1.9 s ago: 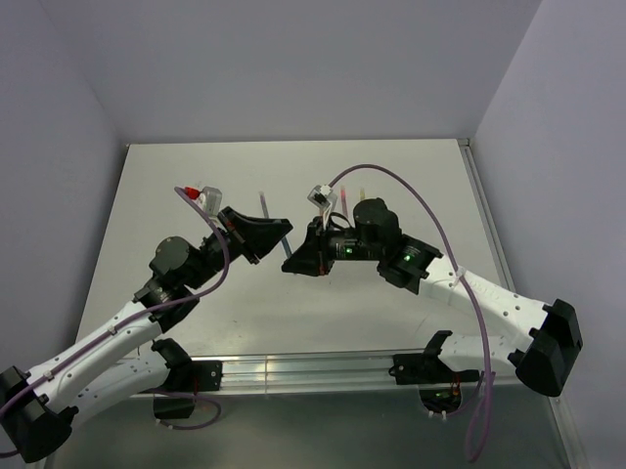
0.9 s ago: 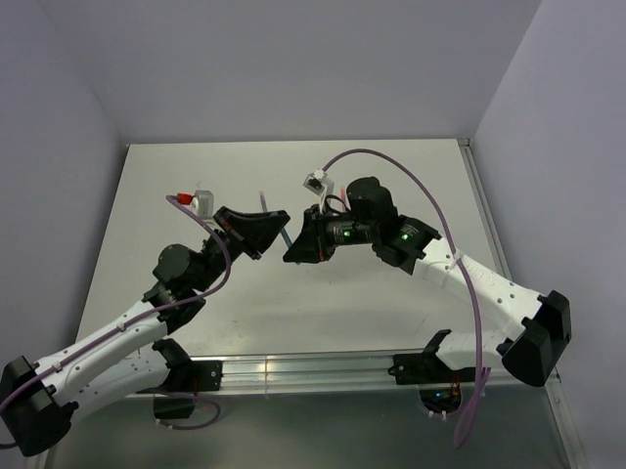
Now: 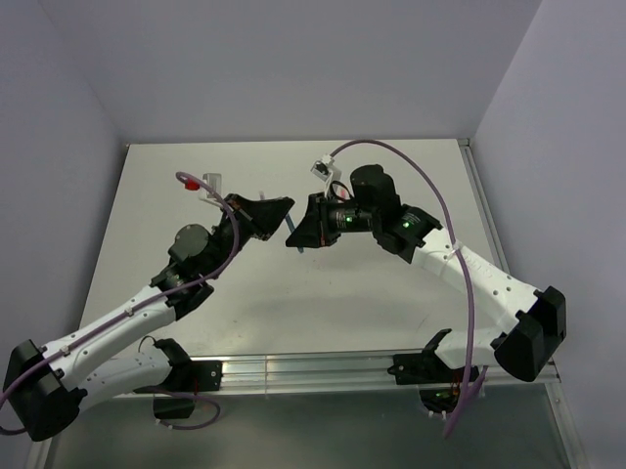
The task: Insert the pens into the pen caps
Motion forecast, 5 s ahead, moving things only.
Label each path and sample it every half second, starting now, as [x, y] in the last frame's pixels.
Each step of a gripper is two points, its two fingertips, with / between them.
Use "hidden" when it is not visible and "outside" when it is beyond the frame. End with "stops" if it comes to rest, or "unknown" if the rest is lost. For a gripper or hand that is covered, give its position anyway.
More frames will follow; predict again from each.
blue pen: [292, 229] [296, 233] [300, 241] [300, 247] [299, 252] [299, 256] [299, 259] [299, 260] [297, 262] [297, 265] [285, 295]
robot's left gripper: [292, 203]/[294, 203] [298, 207]/[299, 206] [302, 214]/[303, 214] [300, 218]/[302, 218] [301, 225]/[302, 224] [302, 232]/[303, 231] [301, 235]/[302, 234] [300, 235]/[301, 235] [299, 238]/[300, 237] stops
robot's right gripper: [286, 239]/[289, 238] [290, 243]/[292, 242] [288, 233]/[291, 232] [286, 239]/[291, 238] [287, 244]/[292, 243] [288, 249]/[293, 249] [287, 252]/[293, 252] [286, 252]/[293, 252] [286, 253]/[293, 253] [286, 263]/[293, 263] [287, 273]/[293, 273]

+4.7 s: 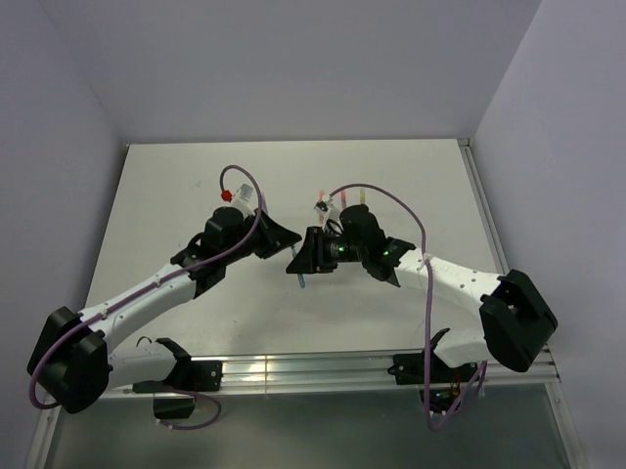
blue pen: [297, 267] [270, 304] [239, 313] [210, 321] [183, 327] [158, 330] [143, 331] hidden hidden hidden [121, 307]
robot's left gripper: [298, 237]/[299, 237] [295, 242]/[296, 241] [231, 269]/[232, 268] [203, 307]/[204, 305] [207, 313]/[208, 311] [170, 296]/[170, 293] [135, 330]/[134, 329] [103, 326]/[102, 324] [101, 352]/[100, 351] [106, 345]/[105, 344] [116, 323]/[116, 321]
robot's right gripper: [287, 270]/[294, 269] [287, 271]/[294, 271] [285, 281]/[293, 279] [282, 288]/[291, 286] [288, 295]/[296, 293] [286, 299]/[294, 297] [285, 307]/[291, 303] [287, 309]/[293, 306] stops

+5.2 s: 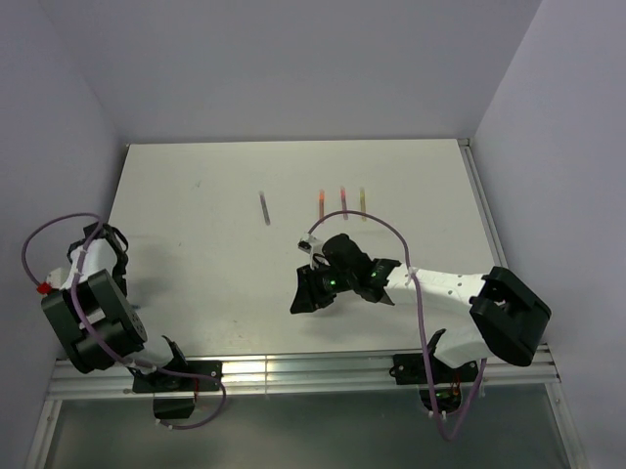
blue pen: [121, 307] hidden [125, 283] [128, 280] [131, 279] [129, 280] [130, 279] [136, 272] [154, 249] [172, 226] [211, 219]
robot's left gripper: [113, 311]/[113, 309] [169, 257]/[170, 256] [238, 259]/[240, 257] [237, 264]/[251, 251] [166, 258]/[167, 237] [131, 281]/[129, 264] [118, 287]/[118, 271] [115, 286]/[116, 274] [116, 282]/[116, 274] [130, 263]/[130, 263] [218, 200]/[218, 200]
robot's right gripper: [291, 310]/[297, 307] [291, 305]/[297, 302] [312, 272]/[319, 271] [313, 274]/[321, 273] [312, 276]/[320, 275] [311, 276]/[318, 275] [311, 278]/[318, 276] [312, 281]/[319, 280] [313, 283]/[320, 282] [313, 282]/[320, 281] [290, 260]/[297, 257]

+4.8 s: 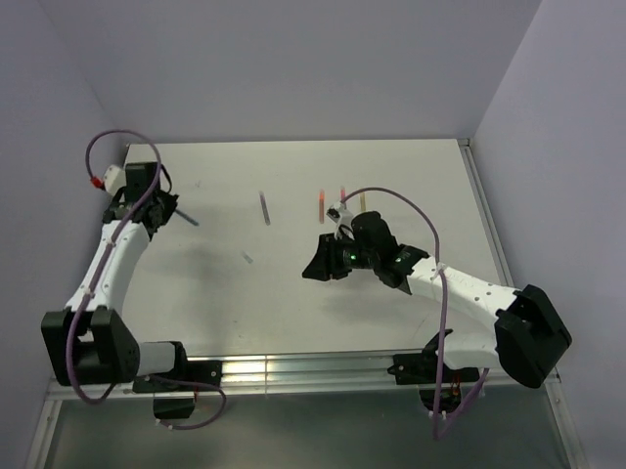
blue pen: [182, 214] [245, 225] [283, 230] [290, 228] [298, 231] [306, 242] [312, 251] [312, 253] [313, 255] [313, 256] [306, 245]
clear pen cap: [246, 257] [246, 257] [246, 257] [246, 257] [246, 257] [246, 257] [246, 257] [246, 257] [246, 257] [248, 255] [260, 228]
robot's left gripper: [169, 207]/[169, 207] [261, 208]/[261, 208] [277, 213]/[278, 213] [286, 212]/[286, 212] [294, 213]/[294, 213] [273, 217]/[287, 208] [241, 251]/[251, 239] [233, 258]/[242, 248] [240, 257]/[248, 249] [246, 253]/[246, 253] [272, 191]/[272, 190]
robot's right gripper: [303, 273]/[310, 271] [283, 249]/[289, 246] [286, 241]/[294, 238] [285, 241]/[294, 239] [291, 241]/[291, 240] [297, 242]/[298, 242] [307, 263]/[308, 263] [308, 267]/[309, 267] [308, 268]/[309, 267] [307, 268]/[309, 268] [301, 266]/[302, 266]

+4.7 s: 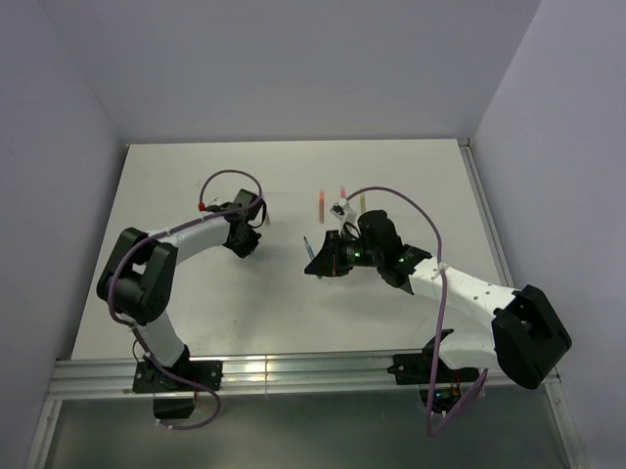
blue pen: [312, 257] [302, 239] [293, 221] [293, 220] [294, 219] [296, 217] [299, 215] [306, 215] [312, 219] [314, 230] [318, 241]
clear pen cap: [250, 253] [265, 214] [280, 176] [282, 177] [285, 181] [289, 183] [292, 186] [301, 189] [309, 195] [312, 206] [315, 218]
robot's left gripper: [250, 250]/[250, 250] [277, 173]/[277, 173] [280, 172]/[280, 172] [281, 174]/[281, 174] [285, 178]/[285, 178] [288, 181]/[288, 181] [292, 183]/[292, 183] [300, 187]/[300, 187] [311, 194]/[311, 194] [314, 213]/[314, 213] [316, 222]/[316, 222]
robot's right gripper: [306, 269]/[307, 269] [297, 259]/[298, 258] [285, 233]/[285, 232] [284, 233]/[285, 232] [287, 231]/[287, 231] [288, 230]/[289, 230] [291, 228]/[292, 228] [294, 224]/[295, 223] [302, 228]/[303, 228] [305, 245]/[306, 245] [309, 252]/[310, 252]

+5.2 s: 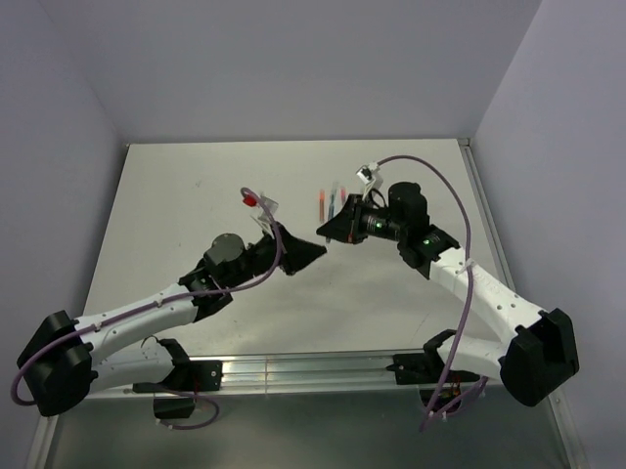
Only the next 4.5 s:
blue pen: [331, 216] [327, 205] [332, 201] [370, 205] [409, 209] [430, 212] [423, 211] [421, 211] stops
robot's left gripper: [325, 248]/[325, 248] [313, 238]/[313, 238] [288, 216]/[291, 216] [313, 195]/[320, 193] [360, 198]/[366, 192] [334, 189]/[340, 188] [355, 195]/[363, 203] [343, 188]/[356, 206] [342, 201]/[352, 221] [344, 198]/[352, 218]
robot's right gripper: [317, 230]/[319, 230] [314, 216]/[315, 215] [319, 211]/[321, 211] [365, 201]/[367, 201] [414, 206]/[416, 206] [411, 213]/[413, 213] [405, 212]/[407, 212] [403, 213]/[405, 214] stops

